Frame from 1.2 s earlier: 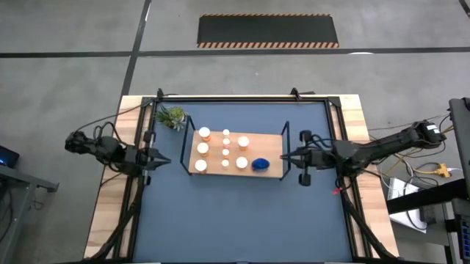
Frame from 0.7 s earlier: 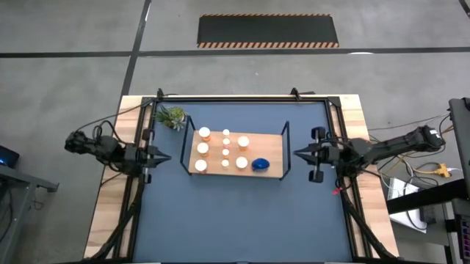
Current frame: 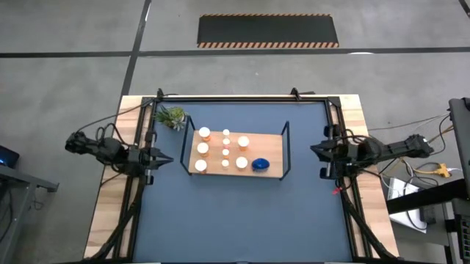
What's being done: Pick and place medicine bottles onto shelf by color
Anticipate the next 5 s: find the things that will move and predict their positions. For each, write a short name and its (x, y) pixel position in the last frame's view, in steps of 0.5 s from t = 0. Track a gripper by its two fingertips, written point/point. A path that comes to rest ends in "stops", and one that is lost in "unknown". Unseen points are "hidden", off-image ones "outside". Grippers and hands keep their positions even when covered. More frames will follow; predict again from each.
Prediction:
robot's left gripper: (176, 162)/(176, 162) (179, 164)/(179, 164) (181, 165)/(181, 165) (183, 167)/(183, 167) stops
robot's right gripper: (306, 149)/(306, 149) (307, 149)/(307, 149) (305, 151)/(305, 151) (303, 152)/(303, 152) (299, 155)/(299, 155) stops

